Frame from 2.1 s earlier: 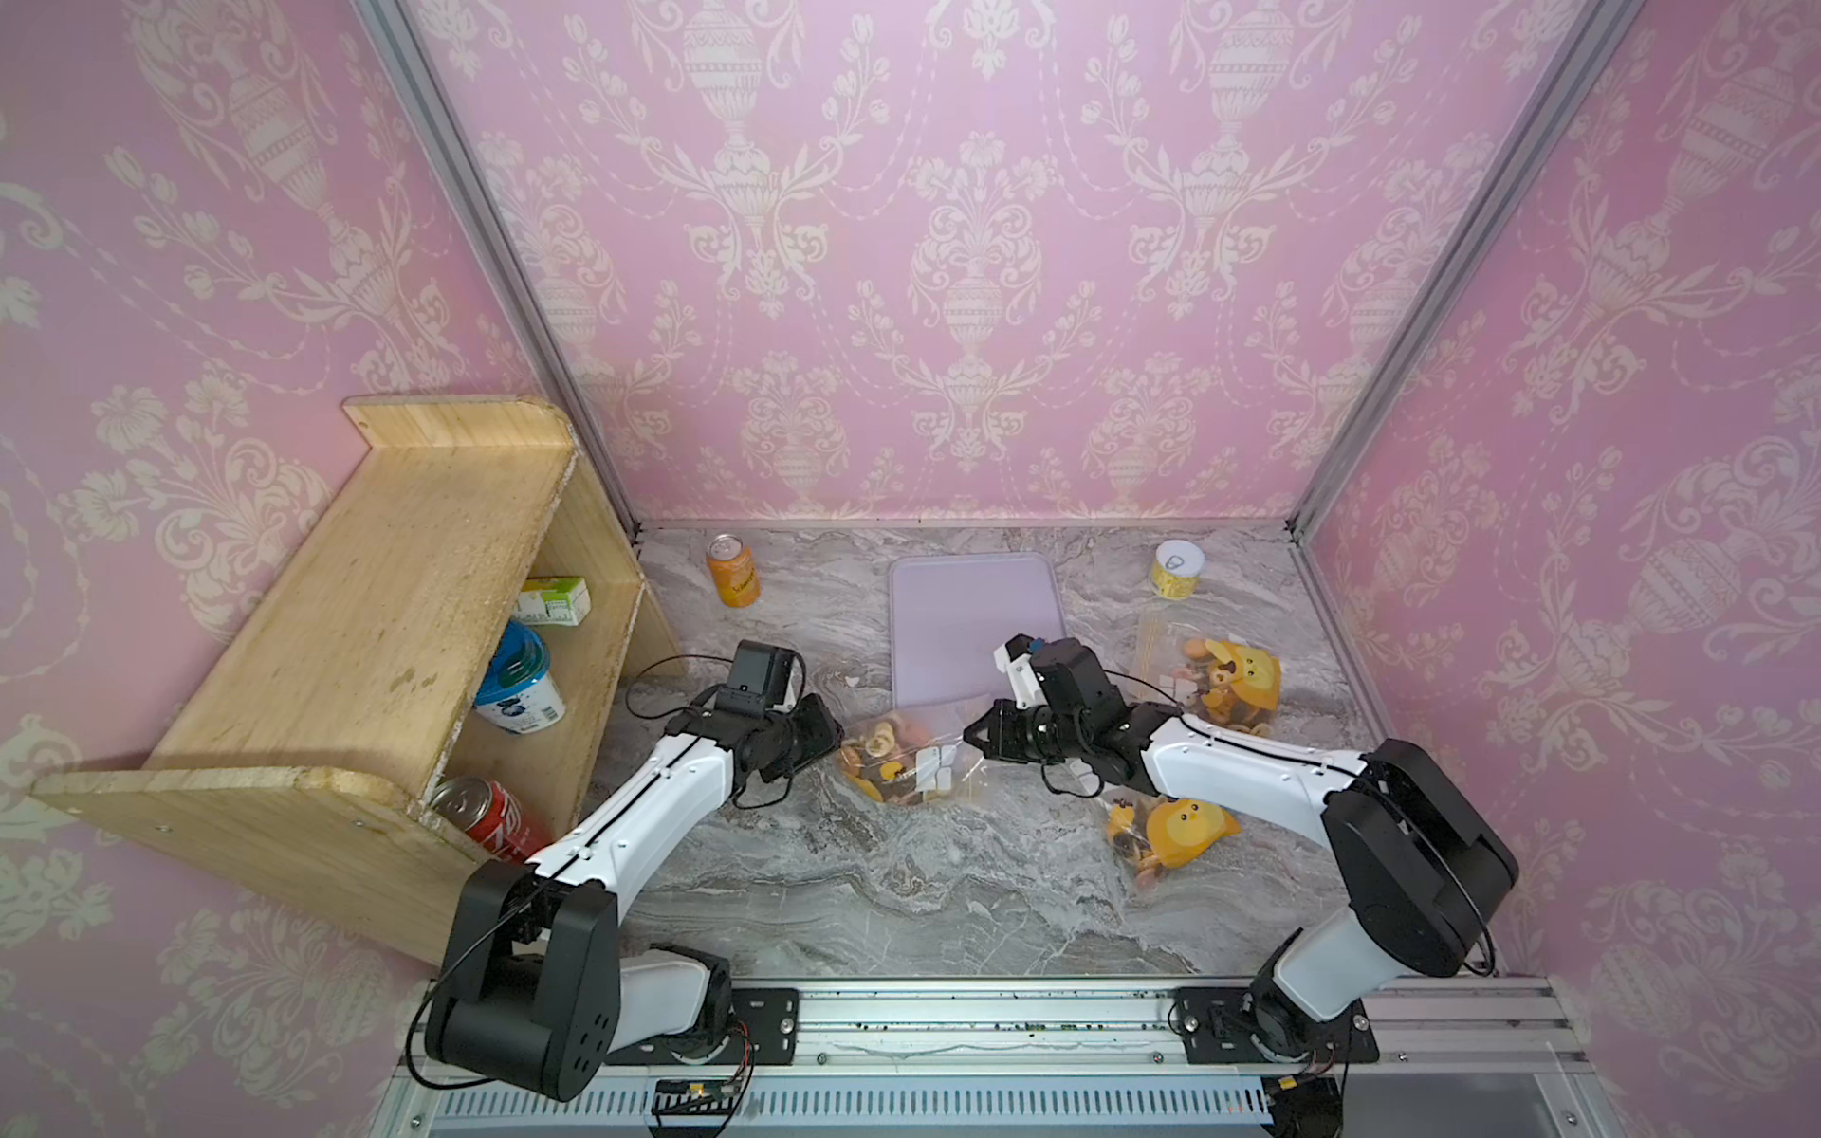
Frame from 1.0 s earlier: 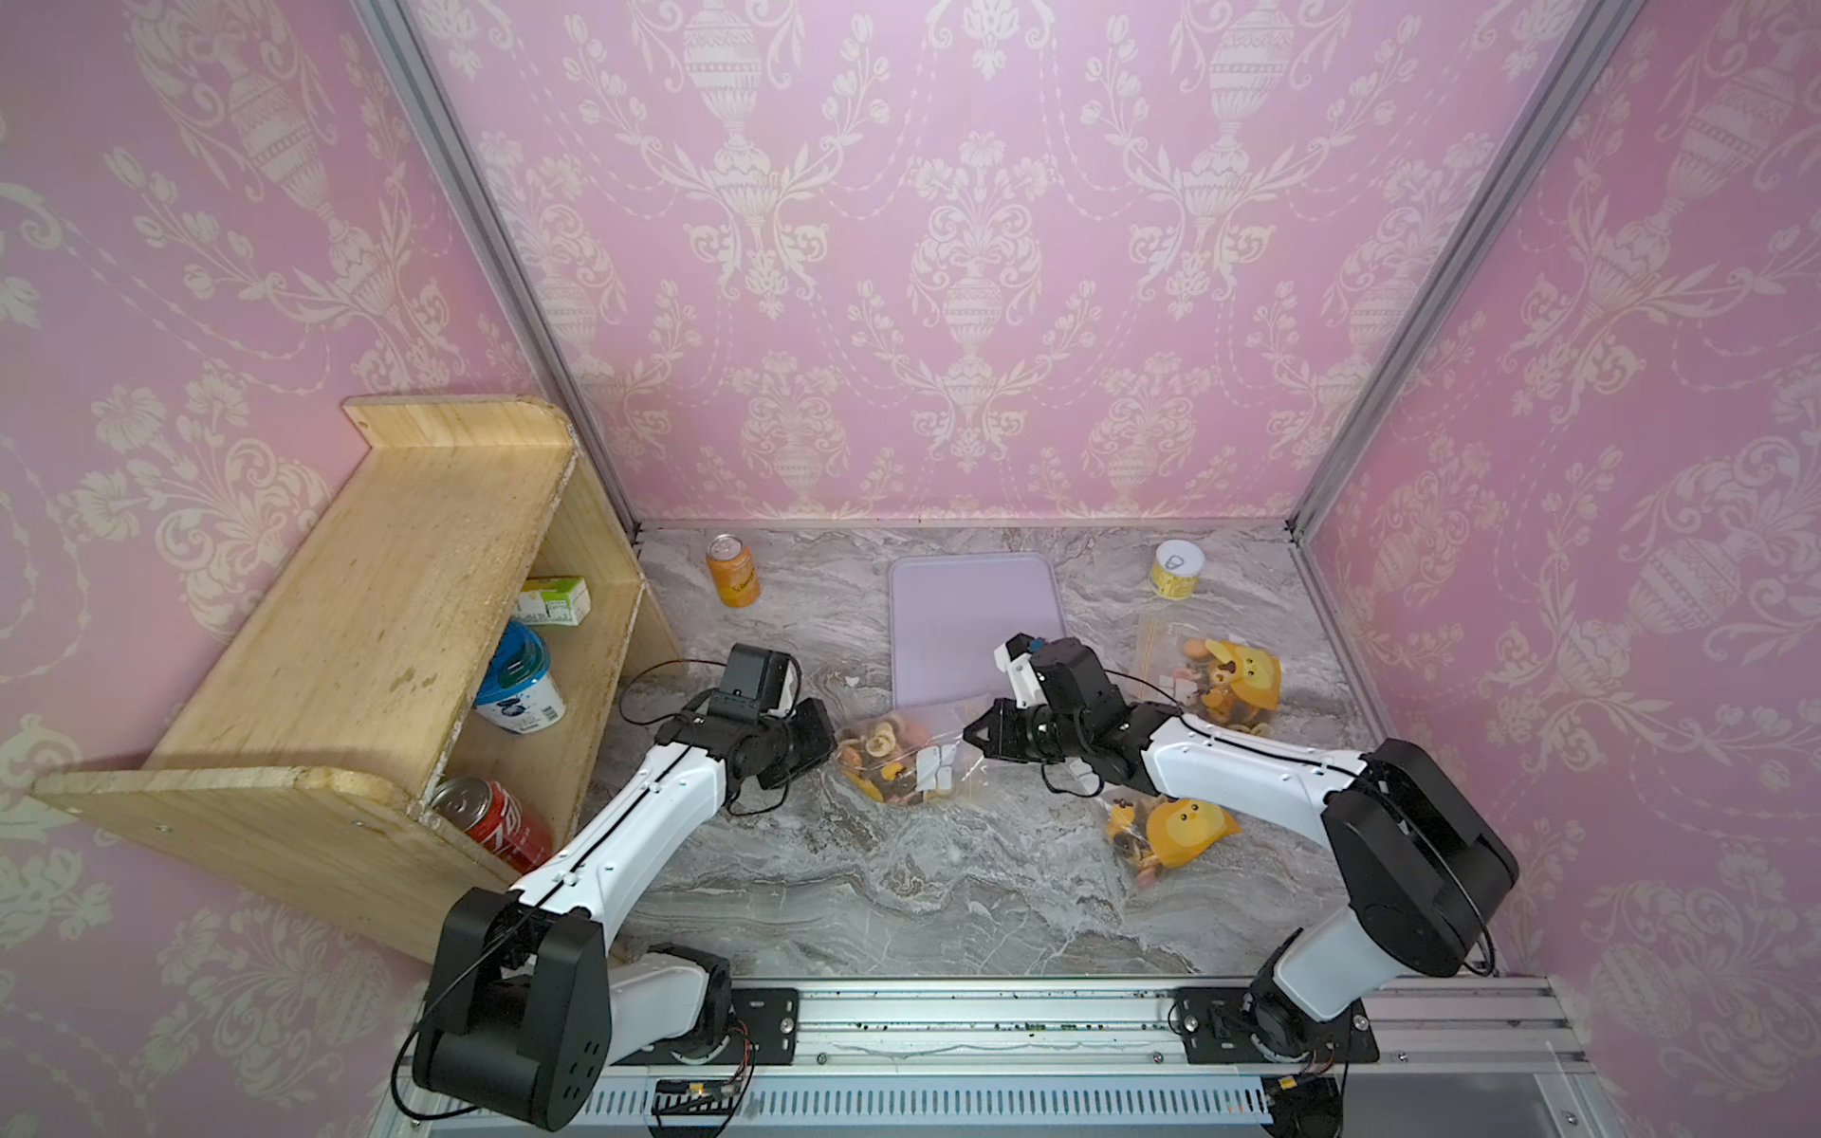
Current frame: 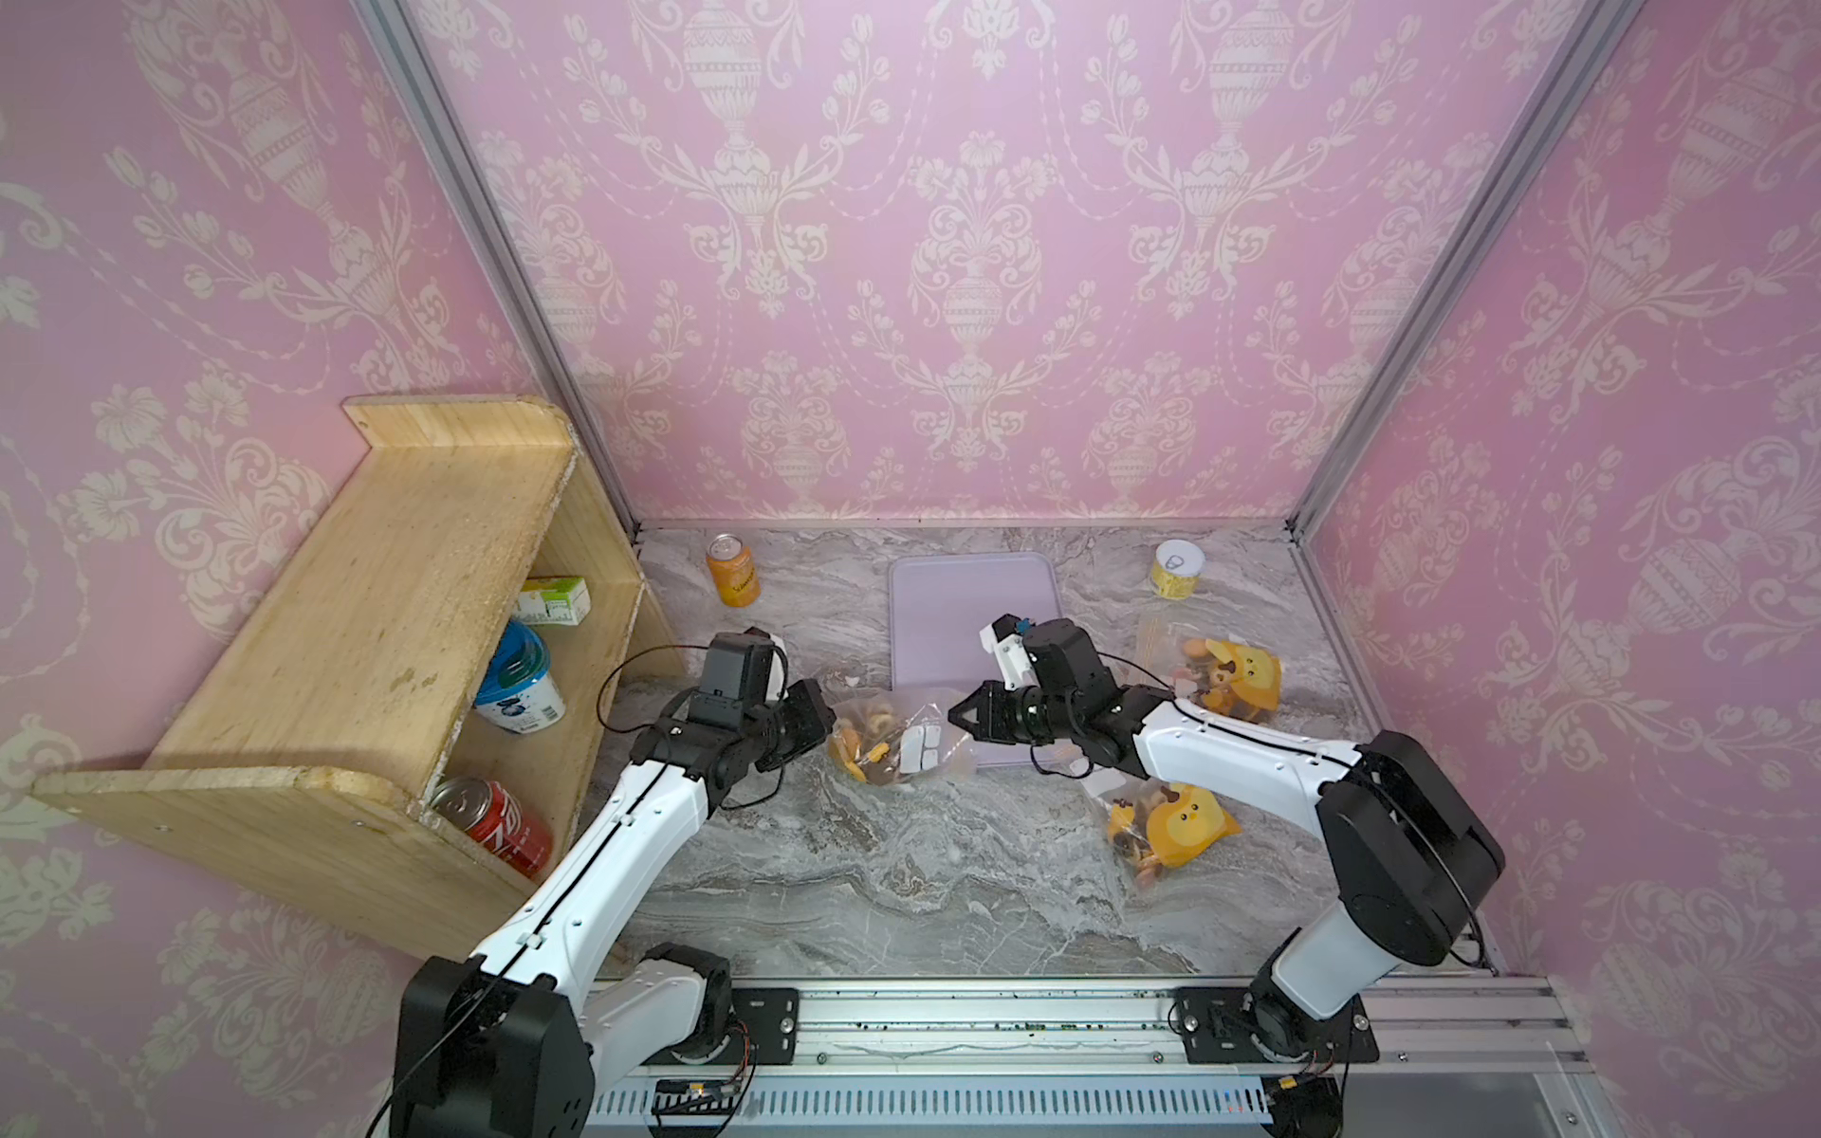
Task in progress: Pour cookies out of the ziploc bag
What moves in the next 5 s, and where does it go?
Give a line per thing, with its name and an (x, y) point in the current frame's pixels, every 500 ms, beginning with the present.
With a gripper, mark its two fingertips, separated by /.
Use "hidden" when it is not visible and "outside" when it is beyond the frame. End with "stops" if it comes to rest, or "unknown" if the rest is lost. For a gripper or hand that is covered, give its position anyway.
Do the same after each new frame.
clear ziploc bag with yellow print: (893, 740) (892, 744) (888, 743) (890, 714) (888, 653) (889, 630) (890, 607) (895, 594) stops
pile of small assorted cookies: (874, 751) (874, 756) (874, 754) (885, 728) (885, 664) (886, 638) (887, 613) (892, 599) (904, 605) stops
robot's left gripper: (832, 717)/(834, 717) (819, 744)/(847, 728) (833, 742)/(841, 737) (836, 704)/(837, 704) (838, 630)/(839, 629) (848, 565)/(849, 565) (857, 565)/(858, 564) (863, 563)/(864, 562) (874, 566)/(875, 566) stops
robot's right gripper: (949, 714)/(952, 715) (941, 723)/(952, 725) (942, 713)/(942, 713) (929, 662)/(930, 662) (918, 582)/(918, 582) (912, 530)/(912, 530) (922, 577)/(936, 586) (924, 548)/(954, 566) (943, 547)/(982, 570) (943, 527)/(978, 548) (941, 543)/(974, 564)

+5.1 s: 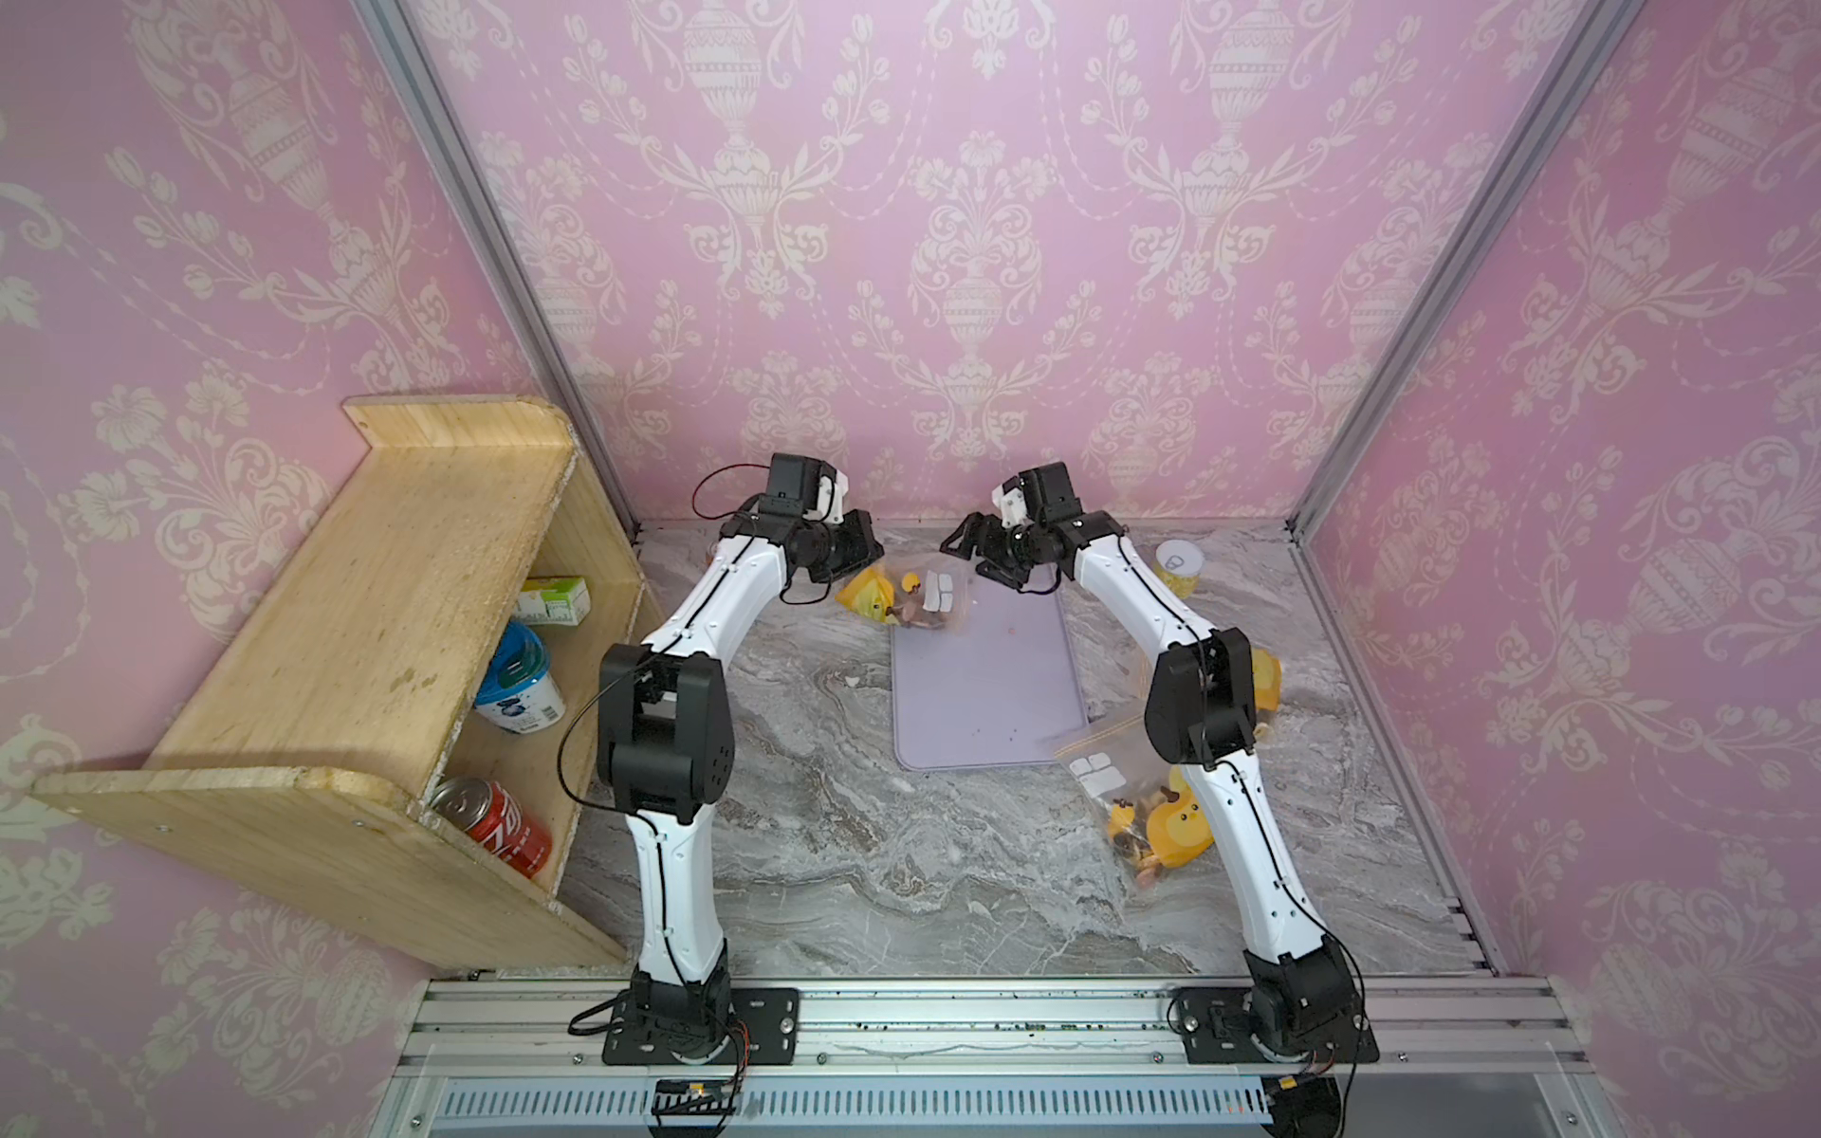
clear ziploc bag with yellow print: (905, 595) (905, 600) (921, 600) (939, 595) (953, 597) (959, 600) (959, 598) (963, 602) stops
pile of small assorted cookies: (913, 606) (916, 609) (935, 617) (959, 621) (979, 629) stops
robot's left gripper: (880, 551)/(881, 550) (884, 552)/(884, 552) (909, 543)/(910, 543) (943, 530)/(944, 530) (960, 529)/(960, 528) (975, 532)/(976, 532) (983, 531)/(984, 531) (990, 541)/(991, 541) (1009, 548)/(1010, 548) (1031, 563)/(1032, 562) (1036, 562)/(1037, 562)
robot's right gripper: (944, 544)/(977, 565) (947, 553)/(973, 573) (957, 580)/(979, 596) (977, 572)/(998, 588) (981, 579)/(1000, 594) (984, 590)/(1004, 605) (990, 578)/(1010, 593) (994, 587)/(1014, 603) (1011, 589)/(1036, 606) (1037, 607)/(1077, 632) (1047, 609)/(1093, 637)

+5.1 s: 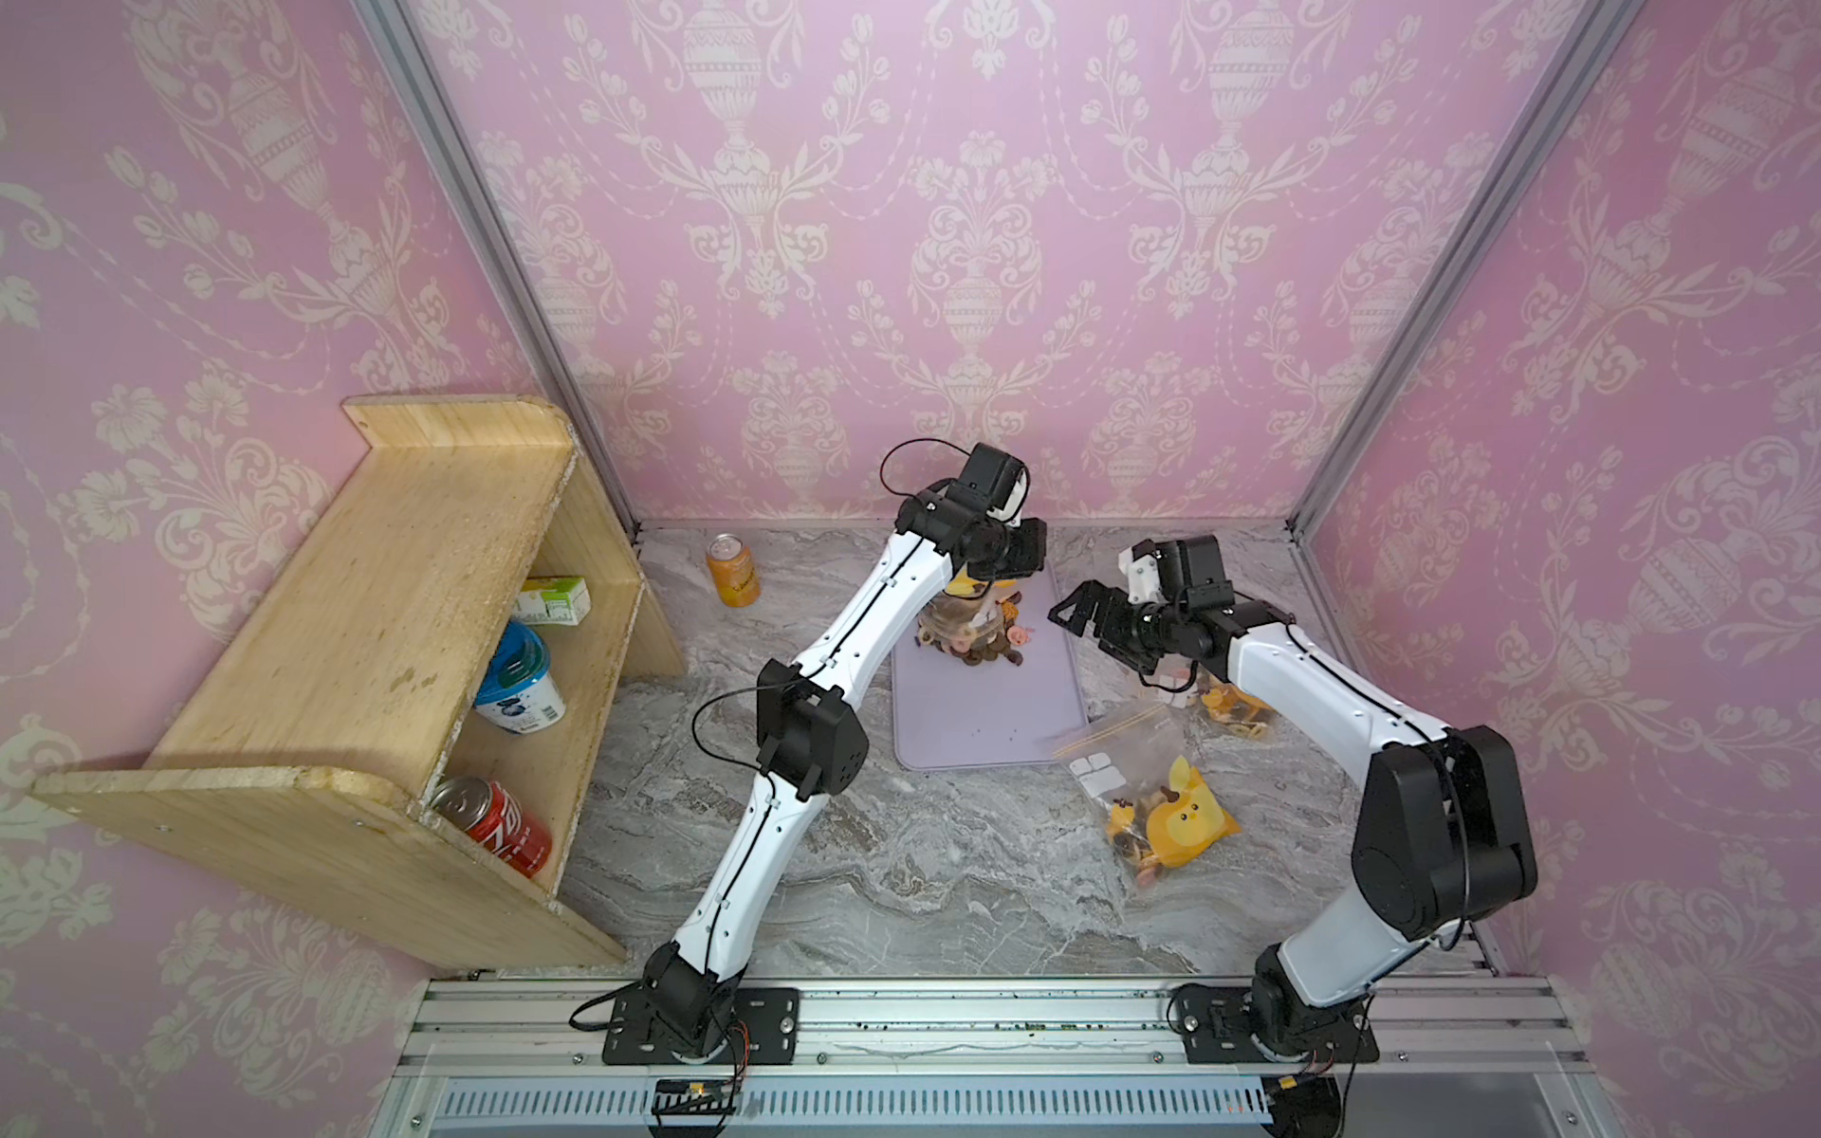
robot's left gripper: (1039, 562)/(1040, 561) (1052, 559)/(1053, 559) (1057, 558)/(1058, 558) (1056, 555)/(1057, 554) (1053, 549)/(1054, 549) (1048, 542)/(1049, 541) (1030, 536)/(1032, 536) (1016, 555)/(1017, 555) (1011, 569)/(1012, 569) (1013, 541)/(1015, 541) (1016, 533)/(1017, 533)

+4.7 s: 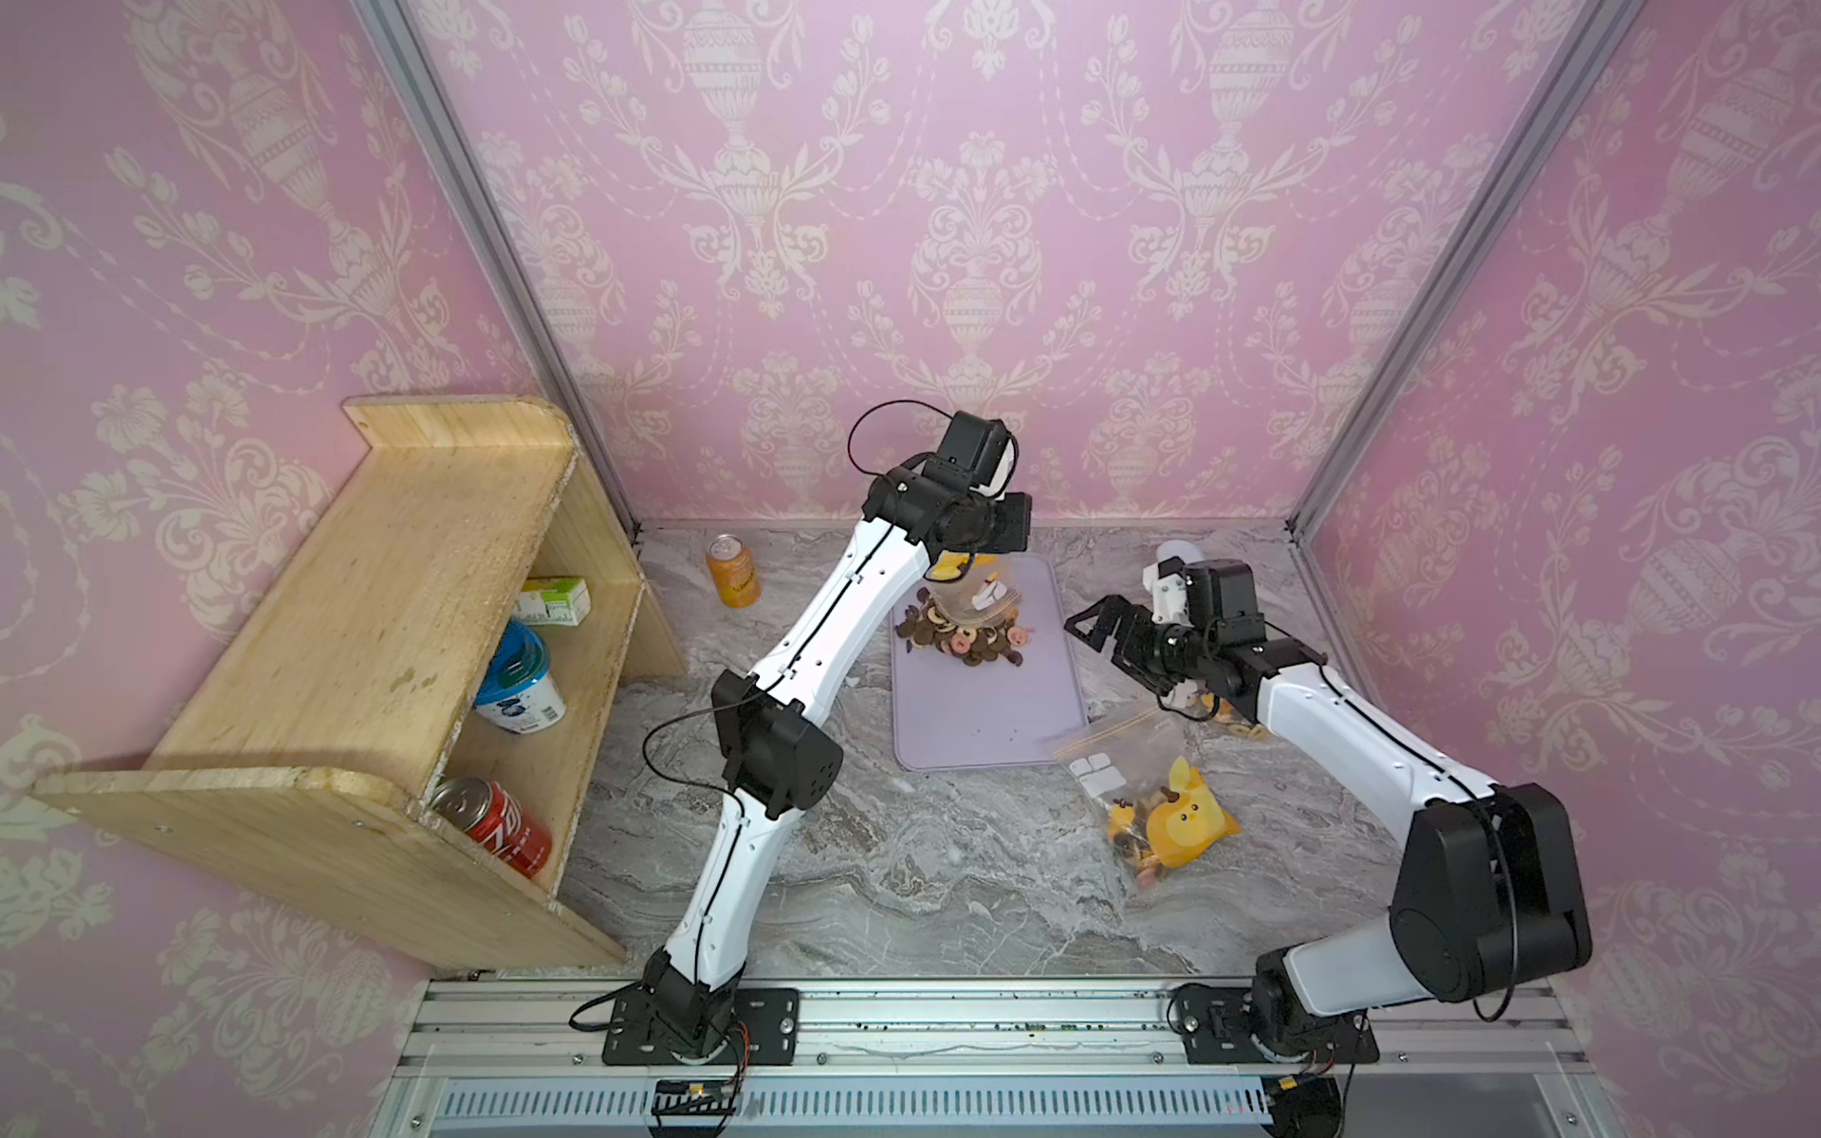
clear ziploc bag with yellow print: (970, 586) (967, 597) (967, 595) (976, 576) (966, 608) (899, 576) (828, 593) (765, 649) (743, 671) stops
robot's left gripper: (1014, 530)/(1015, 530) (1020, 552)/(1021, 552) (1020, 559)/(1021, 559) (1014, 511)/(1016, 511) (1009, 553)/(1011, 553) (952, 522)/(953, 522) (831, 499)/(832, 499) (767, 671)/(803, 663) (744, 697)/(813, 675) (822, 683)/(890, 669) (821, 667)/(893, 658)
robot's right gripper: (1068, 623)/(1112, 656) (1069, 619)/(1112, 652) (1072, 619)/(1116, 652) (1077, 616)/(1120, 649) (1079, 616)/(1123, 649) (1081, 615)/(1124, 648) (1083, 614)/(1125, 648) (1088, 645)/(1131, 679) (1108, 670)/(1155, 704) (1136, 736)/(1198, 770) (1056, 727)/(1136, 721)

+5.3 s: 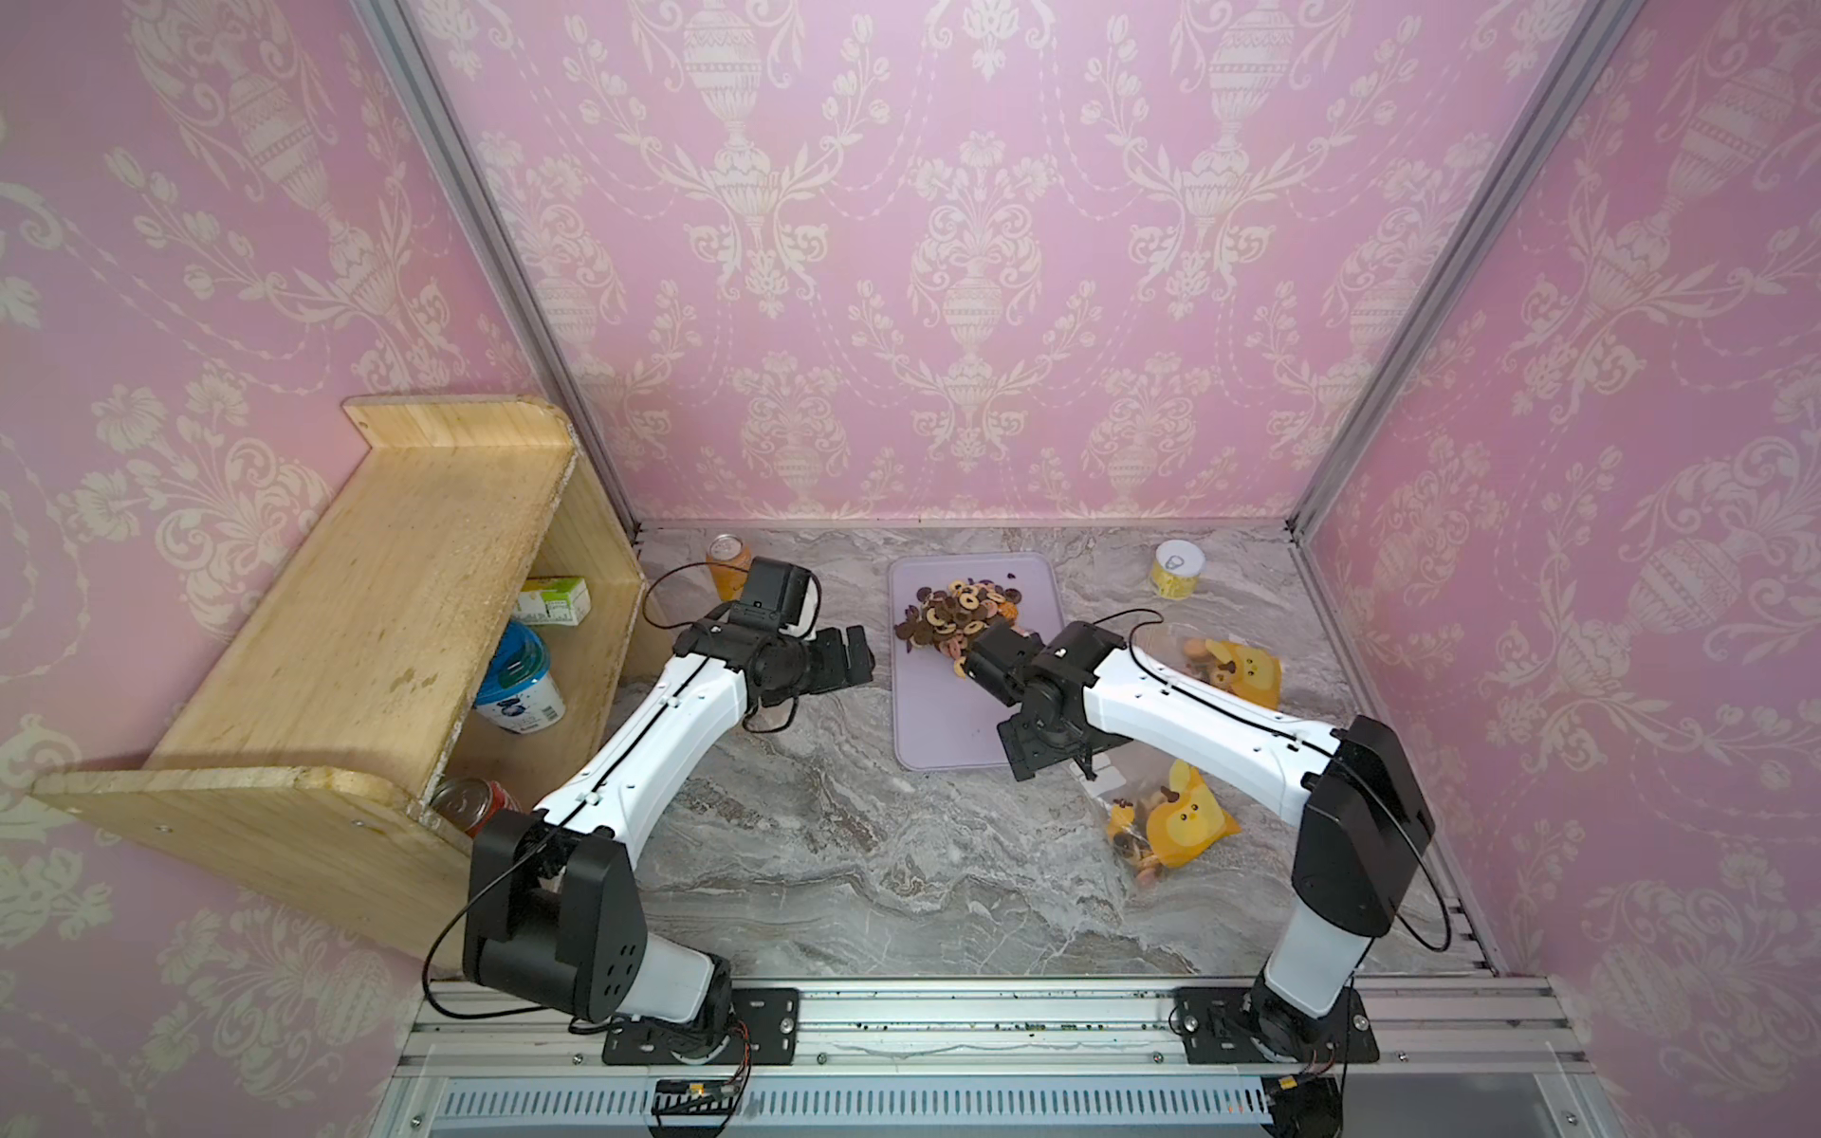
clear ziploc bag with yellow print: (1144, 797) (1144, 797) (1146, 799) (1140, 804) (1114, 812) (1098, 827) stops
robot's left gripper: (808, 681)/(873, 664) (820, 682)/(883, 667) (821, 685)/(884, 671) (821, 688)/(884, 674) (819, 690)/(882, 677) (819, 716)/(880, 697) (847, 748)/(904, 722) (830, 770)/(888, 742) (817, 780)/(876, 755) stops
robot's right gripper: (1034, 757)/(1104, 731) (1054, 766)/(1104, 736) (1084, 777)/(1111, 759) (1085, 768)/(1086, 767) (1056, 821)/(1057, 820) (1034, 864)/(1108, 821) (987, 779)/(1055, 767) (983, 790)/(1027, 778) (1000, 804)/(1037, 794) stops

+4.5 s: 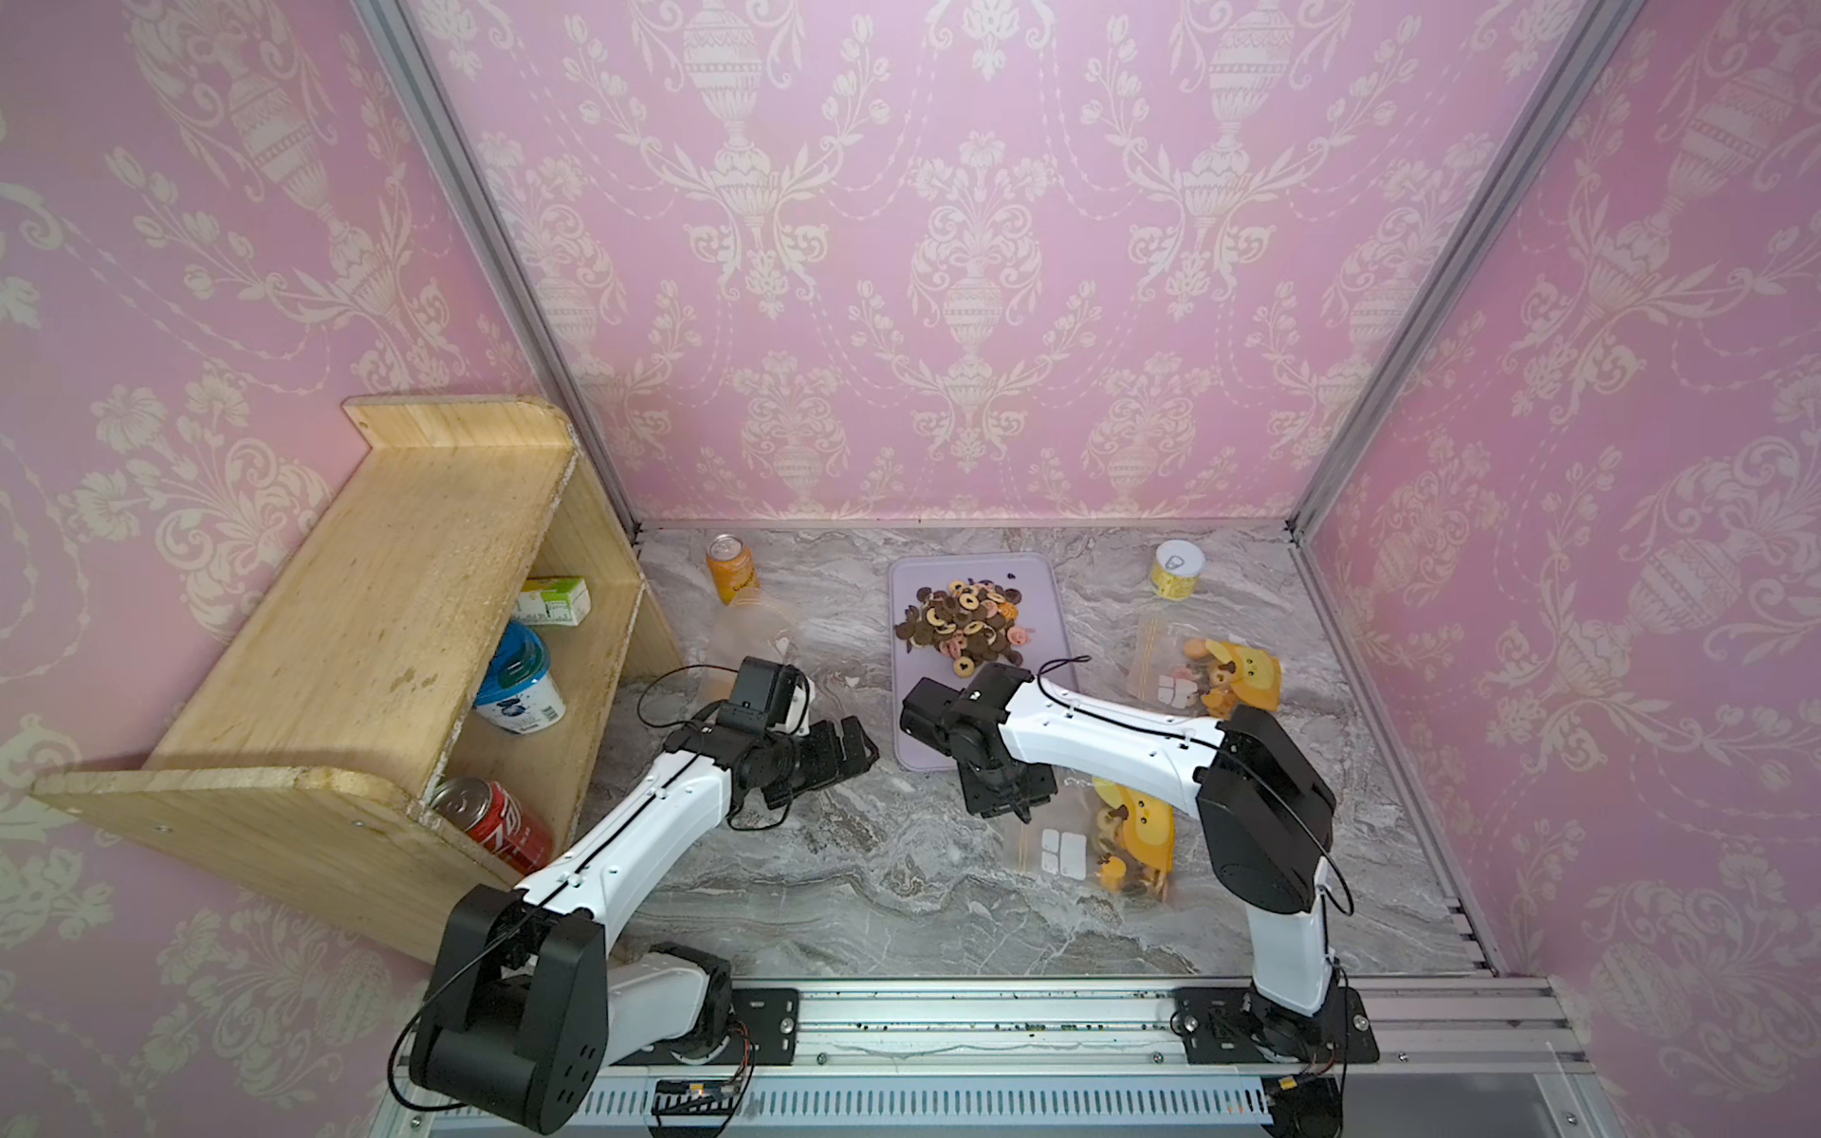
robot's left gripper: (816, 780)/(876, 756) (816, 780)/(876, 756) (817, 782)/(877, 757) (817, 783)/(877, 758) (822, 778)/(881, 753) (886, 789)/(942, 766) (949, 802)/(991, 784) (984, 805)/(1010, 794) (997, 815)/(1016, 806) stops
robot's right gripper: (1005, 801)/(1031, 794) (1015, 803)/(1034, 798) (1003, 806)/(1035, 799) (1014, 809)/(1036, 801) (1032, 801)/(1033, 801) (1037, 815)/(1038, 815) (1047, 856)/(1048, 856) (1023, 821)/(1024, 821) (1017, 810)/(1036, 812) stops

